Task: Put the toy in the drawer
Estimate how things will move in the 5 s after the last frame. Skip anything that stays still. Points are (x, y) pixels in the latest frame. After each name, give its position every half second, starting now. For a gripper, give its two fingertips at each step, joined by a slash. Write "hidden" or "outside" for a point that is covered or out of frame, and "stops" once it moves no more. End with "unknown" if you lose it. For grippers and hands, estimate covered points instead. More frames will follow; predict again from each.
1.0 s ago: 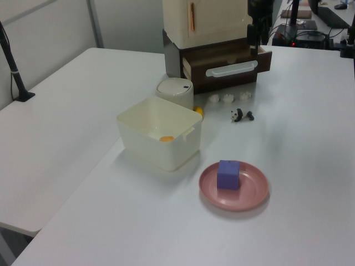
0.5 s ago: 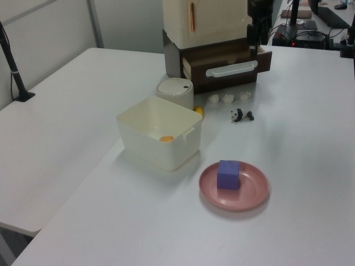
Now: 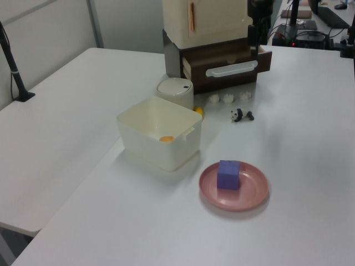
panda toy: (242, 115) (242, 115) (242, 115) (242, 115) (242, 116) (241, 109) (237, 52) (235, 32) (230, 55) (230, 59) (230, 59)
gripper: (263, 44)/(254, 55) (259, 53)/(252, 64) (248, 87)/(248, 98) (242, 103)/(244, 113) (244, 110)/(246, 117) (242, 107)/(244, 113) (239, 50)/(241, 55) (237, 31)/(238, 37) (235, 51)/(235, 58) (237, 32)/(229, 45) (258, 40)/(251, 52)

